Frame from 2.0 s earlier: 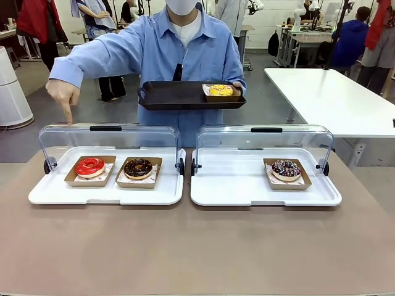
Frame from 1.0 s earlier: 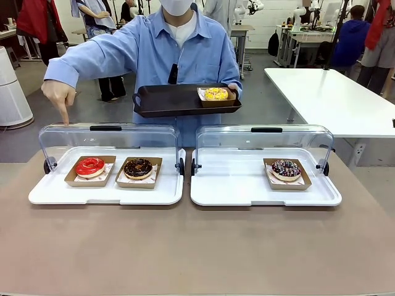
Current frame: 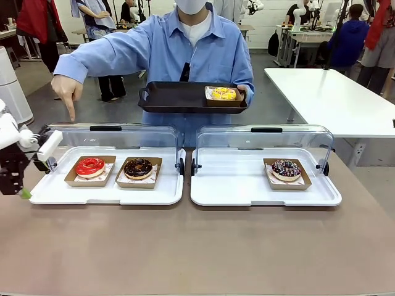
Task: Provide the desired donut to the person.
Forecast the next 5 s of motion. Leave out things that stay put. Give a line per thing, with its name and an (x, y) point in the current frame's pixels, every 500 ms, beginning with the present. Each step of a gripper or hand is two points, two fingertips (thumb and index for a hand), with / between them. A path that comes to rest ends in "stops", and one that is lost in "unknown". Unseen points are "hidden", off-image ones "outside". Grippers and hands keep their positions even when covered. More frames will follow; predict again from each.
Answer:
red glazed donut in paper box: (90, 171) (90, 171) (90, 171) (90, 171) (90, 171) (90, 171) (90, 171) (90, 171) (90, 171) (90, 171) (81, 172)
human hand on the left: (76, 101)/(73, 121) (77, 100)/(74, 121) (77, 100)/(74, 120) (77, 100)/(74, 120) (77, 100)/(74, 120) (78, 98)/(75, 119) (79, 97)/(75, 118) (79, 98)/(75, 119) (79, 99)/(75, 119) (78, 97)/(74, 118) (98, 94)/(95, 113)
robot's left gripper: (27, 198)/(44, 172) (36, 196)/(52, 173) (36, 197)/(53, 174) (36, 197)/(53, 174) (47, 201)/(63, 178) (58, 198)/(74, 177) (57, 196)/(72, 176) (59, 198)/(73, 178) (64, 194)/(70, 187) (69, 189)/(70, 188) (69, 188)/(70, 188)

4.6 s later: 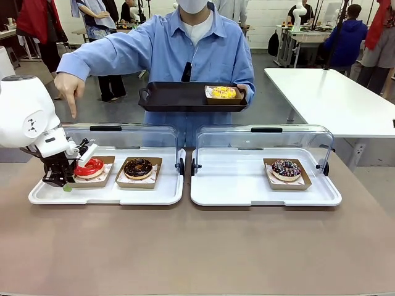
red glazed donut in paper box: (90, 171) (79, 172) (69, 173) (59, 161) (52, 134) (59, 119) (60, 119) (60, 118) (60, 118) (60, 117) (76, 114)
yellow glazed donut in paper box: (224, 95) (224, 95) (224, 96) (222, 96) (220, 96) (222, 99) (223, 106) (224, 113) stops
black serving tray with handles: (193, 97) (193, 97) (193, 98) (191, 98) (188, 98) (188, 101) (187, 108) (187, 115) stops
human hand on the left: (78, 97)/(74, 118) (103, 93)/(100, 112) (127, 90)/(127, 106) (141, 89)/(139, 102) (146, 91)/(141, 100) (144, 94)/(139, 103) (139, 101)/(134, 111) (135, 107)/(130, 118) stops
human hand on the right: (238, 86)/(244, 97) (237, 86)/(244, 97) (237, 87)/(243, 97) (236, 87)/(242, 97) (235, 88)/(241, 97) (237, 89)/(243, 100) (239, 96)/(246, 106) (241, 102)/(249, 112) stops
robot's left gripper: (69, 189)/(70, 188) (69, 188)/(70, 188) (57, 186)/(57, 185) (19, 175)/(20, 175) (15, 144)/(16, 144) (33, 127)/(33, 127) (28, 125)/(28, 124) (28, 126)/(28, 125) (28, 126)/(28, 125) (28, 126)/(28, 125) (33, 113)/(34, 112)

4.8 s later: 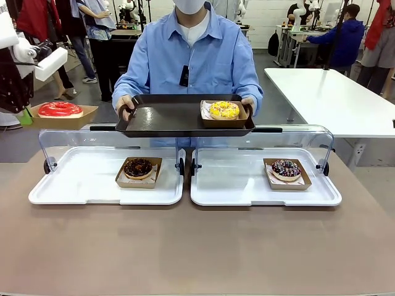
red glazed donut in paper box: (60, 115) (99, 112) (137, 108) (159, 106) (154, 107) (153, 108) (151, 108) (149, 108) (147, 109) (147, 105) (150, 97)
yellow glazed donut in paper box: (224, 113) (224, 113) (224, 113) (224, 112) (223, 112) (222, 112) (221, 111) (219, 111) (217, 111) (216, 107) (216, 97)
black serving tray with handles: (185, 115) (185, 115) (185, 115) (185, 114) (183, 113) (183, 113) (182, 113) (180, 113) (178, 114) (178, 110) (180, 101)
human hand on the left: (133, 108)/(128, 118) (133, 108)/(128, 118) (133, 107)/(128, 118) (132, 107)/(127, 117) (131, 106)/(127, 117) (130, 106)/(126, 117) (129, 106)/(125, 117) (126, 105)/(122, 117) (125, 106)/(121, 117) (126, 102)/(121, 113) (130, 93)/(125, 104)
human hand on the right: (241, 102)/(249, 112) (241, 102)/(249, 112) (241, 102)/(249, 112) (241, 101)/(248, 112) (239, 101)/(247, 111) (239, 101)/(246, 111) (238, 100)/(245, 111) (236, 100)/(243, 110) (234, 100)/(242, 110) (233, 96)/(241, 106) (233, 88)/(240, 98)
robot's left gripper: (28, 122)/(29, 122) (64, 93)/(65, 92) (133, 104)/(133, 104) (141, 108)/(141, 108) (138, 111)/(138, 111) (133, 117)/(139, 103) (134, 114)/(141, 97) (134, 116)/(141, 98) (121, 119)/(132, 103) (29, 124)/(53, 101) (4, 132)/(28, 109)

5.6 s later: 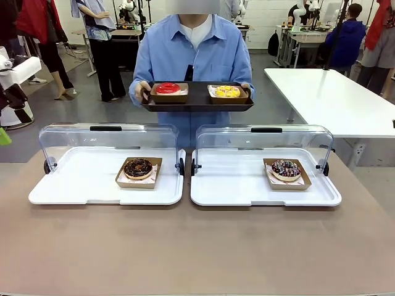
red glazed donut in paper box: (169, 93) (202, 93) (244, 91) (267, 90) (289, 89) (308, 96) (326, 102) (345, 109) (345, 111) stops
yellow glazed donut in paper box: (228, 94) (253, 89) (268, 80) (277, 78) (286, 76) (301, 83) (315, 89) (330, 96) stops
black serving tray with handles: (197, 96) (227, 95) (254, 88) (271, 87) (288, 86) (305, 92) (322, 99) (339, 106) stops
human hand on the left: (150, 89)/(147, 99) (180, 92)/(183, 102) (226, 92)/(239, 102) (258, 93)/(267, 101) (289, 94)/(294, 99) (312, 102)/(316, 107) (334, 109)/(337, 114) (356, 117)/(358, 122) stops
human hand on the right: (241, 86)/(248, 95) (256, 81)/(263, 87) (252, 73)/(263, 73) (259, 71)/(269, 72) (267, 70)/(276, 71) (281, 75)/(289, 77) (295, 80)/(303, 83) (309, 86)/(317, 89) (310, 87)/(317, 91) stops
robot's left gripper: (7, 144)/(28, 124) (8, 144)/(29, 124) (19, 144)/(41, 128) (33, 133)/(49, 119) (9, 142)/(24, 125) outside/(10, 123) outside/(4, 120) stops

